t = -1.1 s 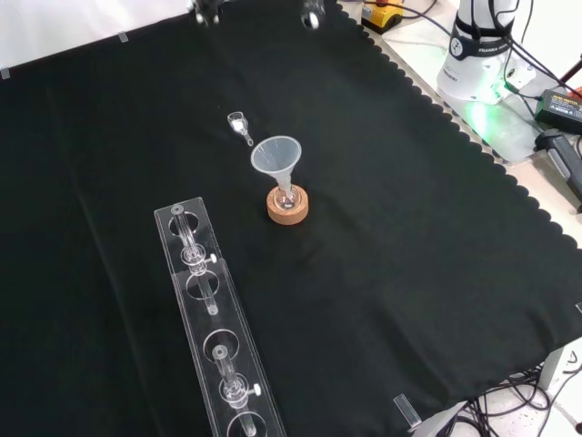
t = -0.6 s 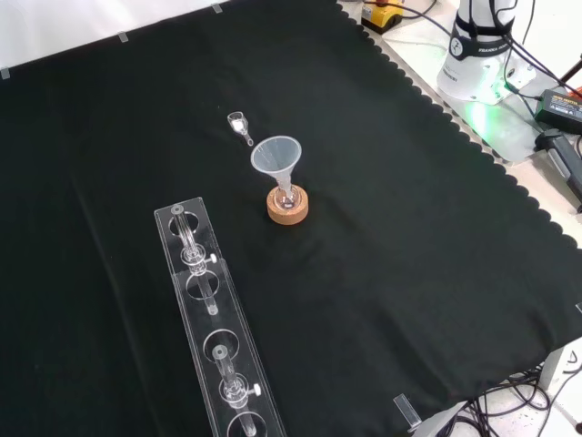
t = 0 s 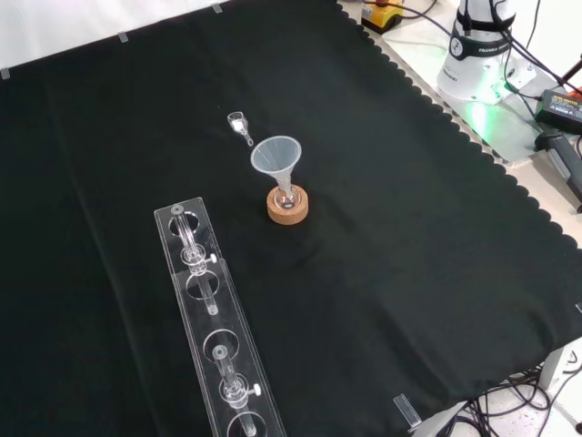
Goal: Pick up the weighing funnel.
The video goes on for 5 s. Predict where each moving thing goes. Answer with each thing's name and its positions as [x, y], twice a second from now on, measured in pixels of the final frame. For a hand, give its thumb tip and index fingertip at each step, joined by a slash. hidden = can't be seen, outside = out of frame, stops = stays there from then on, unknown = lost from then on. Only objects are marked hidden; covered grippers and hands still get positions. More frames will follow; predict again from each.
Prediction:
five-fingered robot hand: outside outside [288, 45]/[225, 24] [281, 76]/[216, 65] [270, 95]/[209, 89] [266, 107]/[207, 103] [265, 118]/[210, 116] [267, 131]/[219, 129] [267, 136]/[220, 134] [265, 137]/[219, 135] [260, 134]/[232, 127]

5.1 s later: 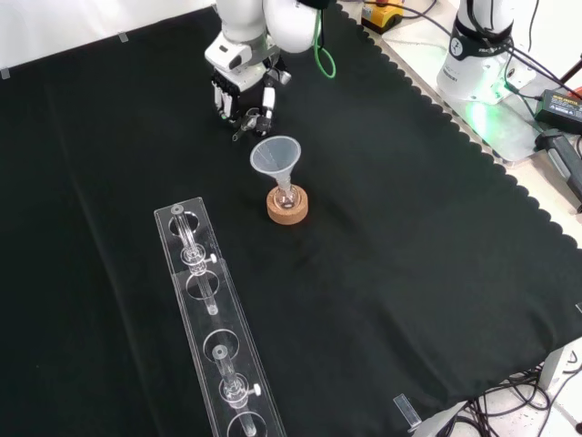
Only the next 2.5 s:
small glass weighing funnel: [247, 123] [247, 116] [242, 103] [237, 86] [239, 63] [245, 51]
five-fingered robot hand: [259, 133]/[235, 125] [258, 126]/[235, 120] [254, 112]/[230, 107] [250, 95]/[224, 88] [253, 73]/[224, 64] [260, 62]/[230, 56]

